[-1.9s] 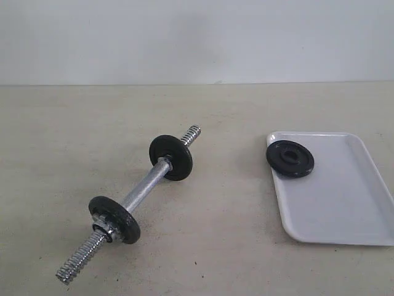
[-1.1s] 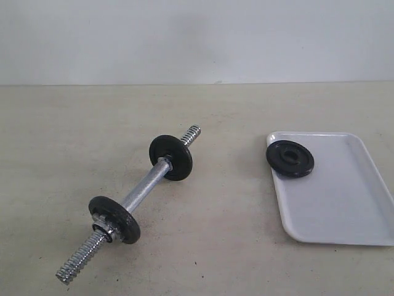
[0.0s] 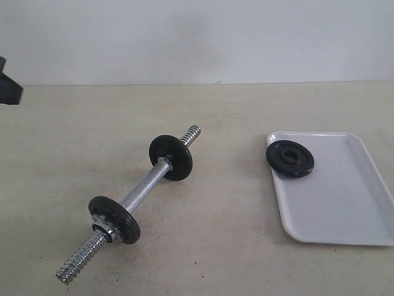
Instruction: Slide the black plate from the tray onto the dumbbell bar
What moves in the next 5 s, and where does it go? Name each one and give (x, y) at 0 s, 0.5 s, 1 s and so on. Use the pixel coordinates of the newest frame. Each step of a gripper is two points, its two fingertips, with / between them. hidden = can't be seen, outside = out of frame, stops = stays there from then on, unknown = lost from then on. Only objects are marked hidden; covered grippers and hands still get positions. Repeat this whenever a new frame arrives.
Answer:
chrome dumbbell with black weights: (138, 195) (138, 195) (138, 195) (138, 195) (136, 193) (129, 191) (134, 176) (138, 178) (131, 195) (130, 199) (130, 199)
robot's left gripper: (12, 98)/(14, 98) (110, 135)/(134, 143) (134, 159)/(165, 177) (140, 178)/(170, 195) (155, 186)/(166, 192) (153, 185)/(162, 192) (157, 167)/(165, 175) (162, 168)/(169, 177) (157, 193)/(160, 204) stops

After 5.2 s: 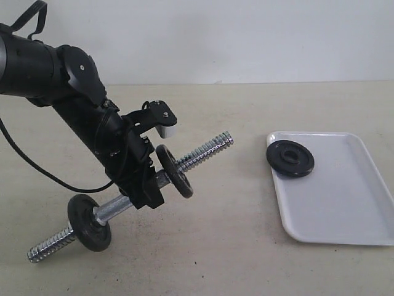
black weight plate: (290, 158) (290, 158) (290, 158) (290, 158) (290, 158) (290, 158) (290, 158) (290, 157) (294, 157) (306, 160) (306, 160)
robot's left gripper: (158, 193)/(162, 204) (159, 193)/(163, 204) (159, 192)/(163, 203) (160, 191)/(164, 202) (160, 191)/(164, 202) (160, 191)/(164, 201) (161, 190)/(164, 201) (161, 190)/(164, 201) (161, 189)/(165, 199) (163, 186)/(167, 197) (163, 186)/(167, 196)
robot's right gripper: outside outside outside (353, 96)/(353, 96) (285, 150)/(310, 136) (275, 164)/(306, 148) (262, 169)/(291, 149) (267, 166)/(282, 157) (273, 138)/(274, 138) (283, 148)/(336, 143) (282, 161)/(334, 157)

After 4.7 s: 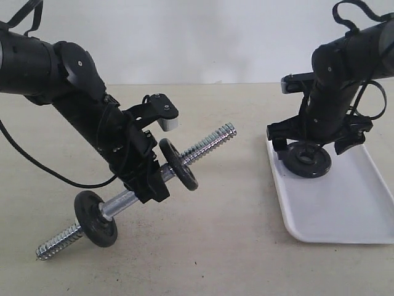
black weight plate: (306, 160) (306, 160) (306, 160) (309, 164) (311, 167) (314, 173) (312, 169) (293, 144) (268, 118) (251, 122) (247, 119)
robot's right gripper: (281, 158)/(334, 154) (280, 161)/(330, 157) (281, 162)/(326, 161) (280, 167)/(325, 166) (285, 174)/(332, 176) (286, 177)/(331, 176) (285, 169)/(331, 172) (266, 136)/(304, 153) (246, 103)/(274, 126) (224, 106)/(253, 129) (222, 106)/(252, 129)

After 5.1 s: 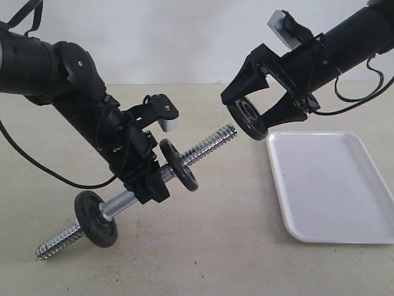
chrome dumbbell with black weights: (135, 193) (133, 194) (132, 194) (132, 194) (132, 193) (132, 192) (132, 192) (131, 193) (137, 183) (143, 176) (143, 176)
black weight plate: (247, 118) (240, 138) (236, 135) (240, 134) (236, 135) (232, 136) (230, 137) (228, 138) (219, 131) (216, 127) (206, 132)
robot's left gripper: (163, 186)/(167, 196) (163, 186)/(166, 197) (161, 187)/(164, 198) (161, 187)/(164, 198) (162, 185)/(165, 196) (162, 185)/(165, 196) (162, 185)/(165, 196) (162, 185)/(165, 196) (161, 180)/(165, 191) (170, 165)/(174, 176) (170, 165)/(175, 176)
robot's right gripper: (223, 101)/(254, 125) (217, 119)/(247, 142) (211, 117)/(239, 144) (221, 113)/(247, 141) (217, 113)/(244, 141) (208, 115)/(235, 142) (205, 117)/(233, 143) (204, 119)/(231, 147) (201, 114)/(227, 146) (194, 104)/(219, 139) (194, 106)/(219, 140)

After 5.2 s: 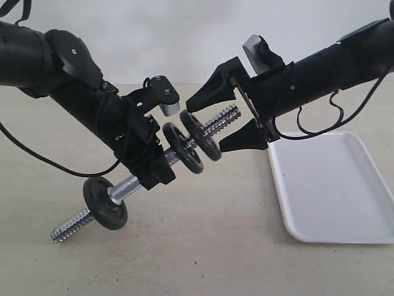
chrome dumbbell with black weights: (143, 177) (143, 178) (142, 179) (144, 178) (149, 174) (154, 172) (158, 173) (162, 177) stops
black weight plate: (201, 135) (197, 140) (194, 145) (192, 149) (193, 147) (195, 143) (199, 144) (203, 146) stops
robot's left gripper: (170, 166)/(174, 177) (169, 169)/(173, 180) (167, 178)/(171, 189) (171, 169)/(178, 177) (175, 163)/(183, 168) (175, 163)/(184, 168) (176, 134)/(199, 144) (175, 129)/(183, 132) (87, 81)/(89, 81) outside outside
robot's right gripper: (186, 108)/(216, 146) (212, 97)/(239, 138) (259, 131)/(259, 131) (310, 108)/(310, 108) (340, 126)/(340, 126) (348, 130)/(348, 130) (347, 129)/(347, 129) (347, 129)/(347, 129) (349, 147)/(349, 147) (332, 122)/(332, 122) (332, 104)/(332, 104)

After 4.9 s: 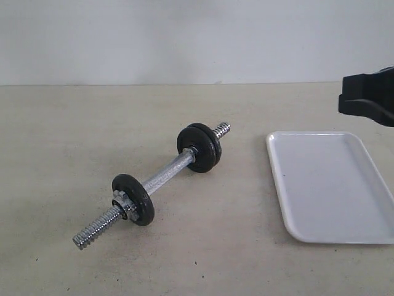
chrome dumbbell with black weights: (161, 177) (161, 177) (161, 177) (161, 177) (170, 183) (184, 192) (234, 188) (232, 187) (222, 186) (211, 185) (206, 186)
black weight plate: (203, 146) (203, 146) (203, 146) hidden hidden hidden (231, 141) (229, 139) (220, 138) (210, 138) (205, 139)
robot's right gripper: (340, 105)/(340, 105) (240, 139)/(240, 139) (166, 147)/(207, 165) (156, 157)/(189, 178) (164, 168)/(179, 179) (172, 170)/(184, 175) (219, 169)/(232, 170) (221, 167)/(235, 168) (206, 147)/(239, 150) (191, 156)/(224, 159) (197, 166)/(210, 168)

